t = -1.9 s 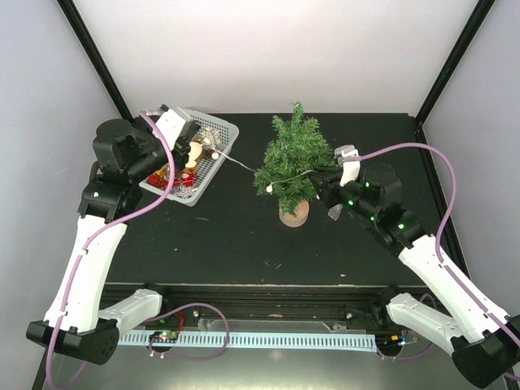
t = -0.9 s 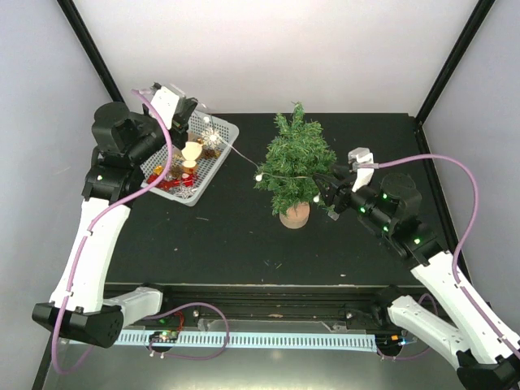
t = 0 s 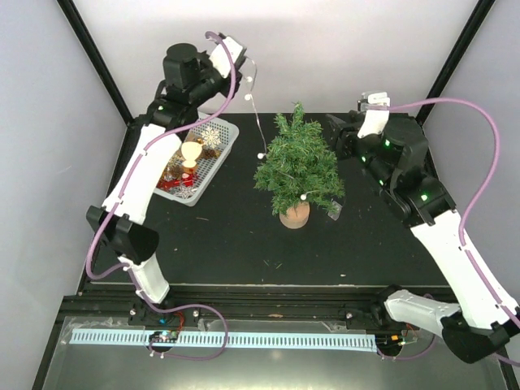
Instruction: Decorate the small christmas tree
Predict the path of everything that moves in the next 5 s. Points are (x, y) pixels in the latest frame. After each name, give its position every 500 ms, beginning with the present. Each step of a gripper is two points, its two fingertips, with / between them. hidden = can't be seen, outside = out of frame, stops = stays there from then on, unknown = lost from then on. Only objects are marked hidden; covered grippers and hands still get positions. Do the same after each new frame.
white bulb string lights: (275, 161) (291, 160) (294, 162) (296, 162) (297, 162) (299, 162) (300, 162) (304, 163) (305, 163) (310, 165) (309, 170)
left gripper: (245, 59)/(245, 63) (280, 61)/(282, 64) (296, 67)/(298, 70) (302, 72)/(304, 75) (306, 75)/(308, 78) (306, 74)/(308, 77) (304, 73)/(306, 76) (297, 88)/(316, 102) (272, 68)/(296, 83) (229, 71)/(257, 78) (264, 129)/(271, 158)
right gripper: (327, 115)/(351, 111) (331, 83)/(350, 80) (302, 91)/(314, 83) (299, 90)/(310, 82) (309, 86)/(312, 83) (329, 79)/(332, 77) (338, 86)/(341, 84) (343, 87)/(345, 85) (347, 95)/(349, 93) (370, 123)/(373, 121) (356, 150)/(358, 146)

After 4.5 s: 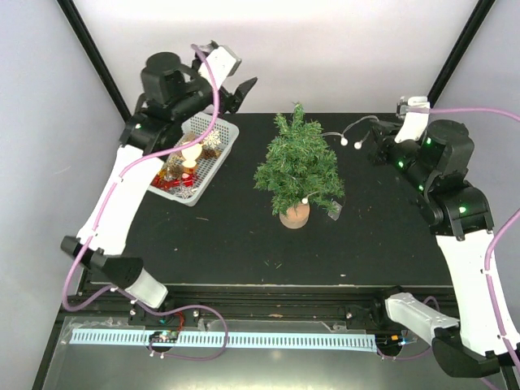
white bulb string lights: (310, 165) (309, 170) (304, 172) (302, 172) (301, 172) (301, 172) (301, 172) (300, 170) (299, 168) stops
left gripper: (228, 71)/(257, 78) (264, 129)/(271, 158) (292, 171)/(292, 198) (318, 174)/(313, 197) (324, 171)/(320, 189) (325, 170)/(323, 180) (327, 167)/(326, 171) (316, 164)/(316, 168) (300, 156)/(300, 159) (274, 137)/(275, 140) (273, 129)/(275, 132)
right gripper: (370, 124)/(373, 121) (356, 150)/(358, 146) (331, 162)/(333, 158) (321, 165)/(322, 161) (320, 165)/(321, 161) (320, 166)/(322, 161) (320, 169)/(322, 162) (316, 170)/(319, 161) (314, 170)/(321, 160) (319, 169)/(333, 159) (320, 169)/(336, 159)

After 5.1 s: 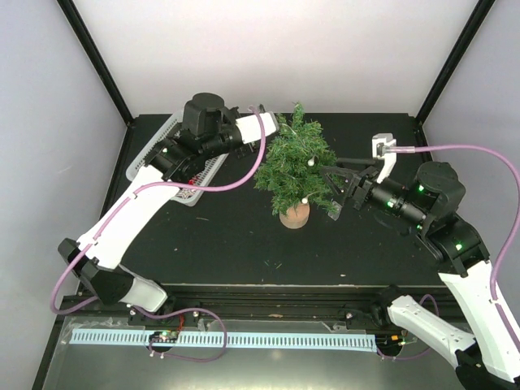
white plastic basket: (184, 156) (184, 156) (184, 156) (184, 156) (184, 156) (184, 156) (184, 157) (190, 179) (195, 197) stops
red berry sprig: (186, 181) hidden hidden (186, 181) (186, 181) (186, 181) (187, 181) (193, 205) (198, 224) stops
pale wooden ornament: hidden hidden hidden (191, 155) (191, 155) (191, 155) (191, 155) (196, 176) (199, 193) stops
small red santa ornament: (188, 177) hidden hidden (188, 177) (188, 177) (188, 177) (188, 178) (195, 202) (200, 221) stops
left gripper: (276, 128)/(278, 132) (276, 133)/(277, 136) (271, 130)/(275, 144) (229, 123)/(243, 140) (193, 133)/(204, 135) (182, 153)/(189, 151) (181, 198)/(190, 195) (184, 228)/(191, 225) (185, 242)/(193, 238) (185, 218)/(198, 211) (191, 217)/(203, 211)
right gripper: (320, 169)/(336, 159) (320, 169)/(336, 159) (319, 170)/(336, 160) (326, 167)/(345, 159) (341, 200)/(349, 195) (332, 215)/(338, 209) (329, 217)/(335, 209) (330, 221)/(335, 213) stops

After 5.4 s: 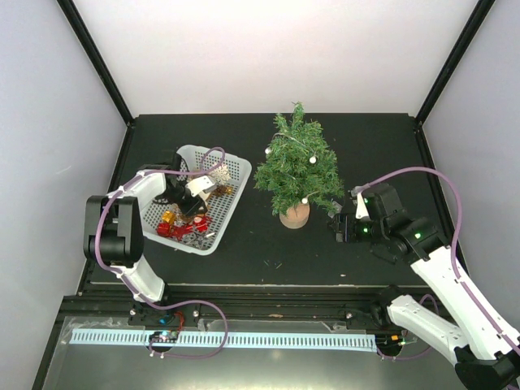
red berry sprig: (198, 225) (198, 225) (198, 225) (198, 225) (198, 225) (198, 225) (198, 223) (204, 210) (206, 204) (209, 208) (210, 210)
small red santa ornament: (201, 222) (201, 222) (201, 222) (201, 222) (201, 222) (201, 222) (201, 222) (201, 220) (202, 212) (200, 209) (199, 209)
left gripper: (194, 217)/(206, 211) (197, 219)/(208, 213) (199, 218)/(207, 214) (200, 216)/(206, 213) (194, 208)/(204, 201) (195, 215)/(205, 210) (200, 218)/(206, 215) (199, 205)/(204, 203) (196, 199)/(202, 195) (192, 199)/(202, 193) (193, 203)/(205, 197)

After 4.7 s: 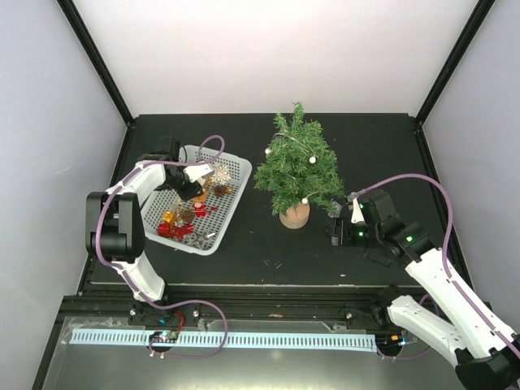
red berry sprig: (210, 210) (210, 210) (210, 210) (209, 210) (209, 210) (208, 206) (206, 192) (216, 172) (241, 156) (263, 156) (271, 151)
left gripper: (190, 199)/(202, 193) (195, 206)/(208, 200) (200, 211)/(212, 207) (203, 211)/(213, 207) (204, 211)/(209, 207) (204, 206)/(208, 203) (203, 191)/(206, 188) (213, 169)/(216, 166) (241, 151)/(243, 149) (265, 149)/(265, 146) (277, 142)/(278, 139)
right gripper: (323, 231)/(329, 223) (322, 231)/(328, 223) (322, 231)/(328, 223) (323, 233)/(328, 225) (323, 234)/(328, 226) (323, 235)/(328, 227) (326, 233)/(332, 225) (333, 229)/(339, 221) (336, 229)/(341, 221) (338, 232)/(344, 224) (340, 233)/(345, 225)

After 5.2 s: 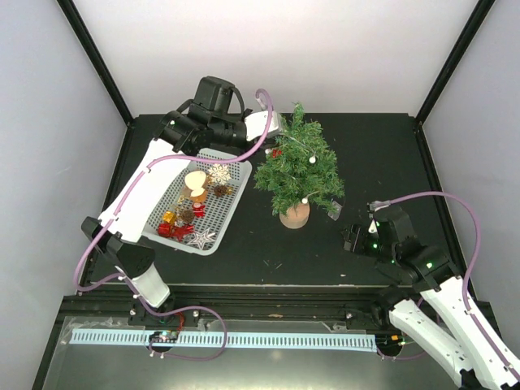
pale wooden ornament: (197, 184) (197, 184) (197, 184) (197, 184) (197, 184) (197, 184) (197, 185) (197, 187) (196, 185) (195, 177) (194, 172)
small red santa ornament: (198, 209) (198, 209) (198, 209) (198, 209) (198, 209) (198, 209) (198, 209) (198, 209) (198, 207) (198, 201) (198, 198)
left gripper: (281, 143)/(282, 140) (284, 144)/(285, 141) (282, 148)/(286, 141) (279, 153)/(286, 141) (267, 160)/(273, 146) (227, 174)/(236, 163) (198, 193)/(209, 183) (192, 205)/(201, 195) (193, 198)/(199, 192) (192, 179)/(197, 174) (192, 169)/(196, 165)

